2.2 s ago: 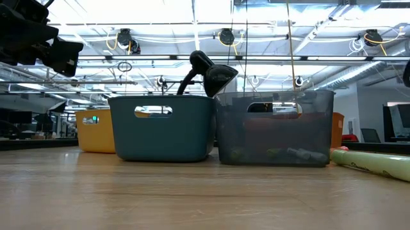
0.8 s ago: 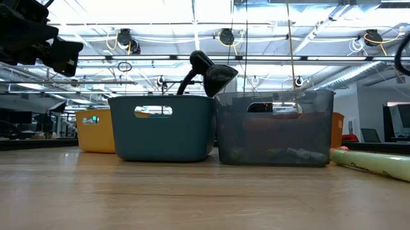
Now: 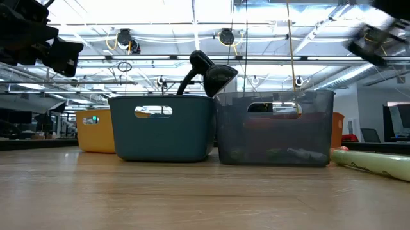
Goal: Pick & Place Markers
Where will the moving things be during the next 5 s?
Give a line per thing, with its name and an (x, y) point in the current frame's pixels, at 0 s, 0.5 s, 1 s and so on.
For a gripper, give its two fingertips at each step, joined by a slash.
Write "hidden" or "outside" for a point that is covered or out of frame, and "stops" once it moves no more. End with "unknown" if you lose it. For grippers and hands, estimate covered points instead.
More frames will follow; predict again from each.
blue marker: hidden (252, 29) (271, 69) (286, 101) hidden hidden hidden hidden hidden hidden hidden
orange marker: (340, 153) (340, 153) (340, 153) (340, 153) (340, 153) (340, 153) (340, 153) (352, 153) (363, 147) (368, 136) (345, 92)
translucent gray bin: (274, 128) (274, 128) (274, 128) (274, 128) (274, 128) (274, 128) (274, 128) (274, 128) (274, 128) (273, 128) (266, 128)
robot's right gripper: outside (247, 27)/(246, 30) (281, 87)/(282, 88) (281, 105)/(284, 107) (279, 82)/(280, 90) (326, 102)/(318, 104) (343, 149)/(330, 144) (342, 165)/(330, 159) (358, 167)/(354, 166) (388, 164)/(384, 165) (338, 103)/(335, 106)

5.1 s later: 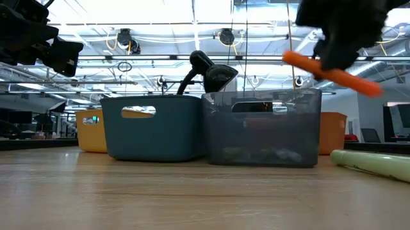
orange marker: (332, 73) (304, 81) hidden hidden hidden hidden hidden hidden hidden hidden hidden
yellow-green Sharpie highlighter: (377, 165) (381, 164) (380, 164) (381, 164) (382, 164) (382, 164) (384, 165) (398, 167) hidden hidden (258, 2)
robot's right gripper: (320, 81)/(318, 85) (283, 71)/(284, 73) (286, 86)/(290, 88) (276, 63)/(276, 70) outside outside/(386, 142) (397, 169)/(368, 161) outside/(391, 186) outside outside (266, 41)/(268, 42)

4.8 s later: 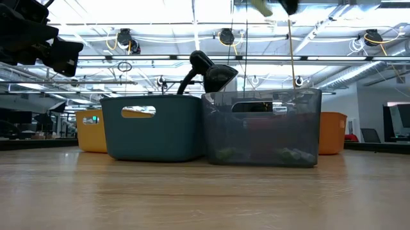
robot's right gripper: outside (285, 82)/(287, 82) (297, 112)/(302, 113) (299, 65)/(300, 73) (324, 45)/(322, 55) (312, 55)/(309, 62) (313, 80)/(310, 86) stops

